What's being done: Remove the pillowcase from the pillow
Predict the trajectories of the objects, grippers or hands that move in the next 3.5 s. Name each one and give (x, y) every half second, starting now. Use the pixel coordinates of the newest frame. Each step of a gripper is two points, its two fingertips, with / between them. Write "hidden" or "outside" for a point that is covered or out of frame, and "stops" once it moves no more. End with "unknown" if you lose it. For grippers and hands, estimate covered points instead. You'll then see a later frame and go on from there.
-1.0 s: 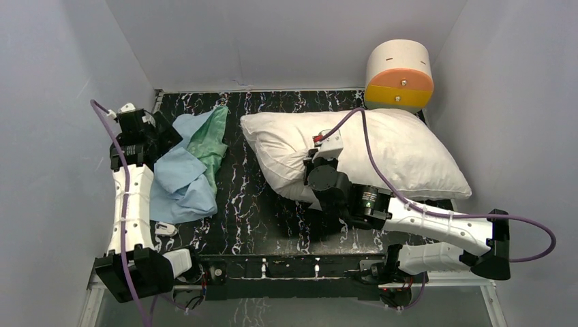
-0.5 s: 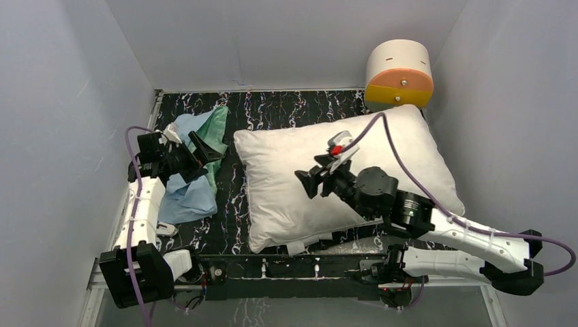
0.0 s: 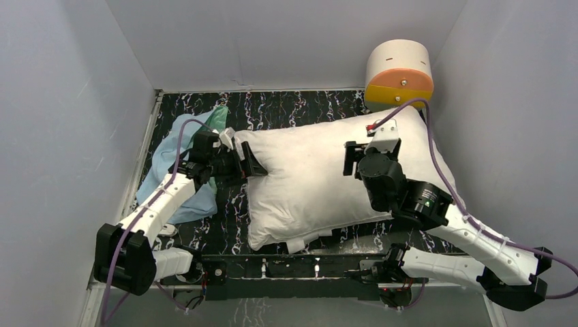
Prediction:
white pillow: (343, 179) (345, 178) (319, 169) (313, 172) stops
robot's left gripper: (248, 181)/(267, 173) (263, 178)/(265, 177) (230, 155)/(231, 154) (225, 162)/(242, 152) (228, 151)/(248, 143) (189, 140)/(217, 131) (168, 147)/(200, 138) (164, 149)/(196, 141)
robot's right gripper: (348, 151)/(374, 149) (366, 152)/(396, 151) (412, 119)/(445, 128) (368, 154)/(384, 160) (364, 140)/(385, 147) (356, 140)/(377, 138) (364, 147)/(388, 146) (367, 146)/(392, 145)

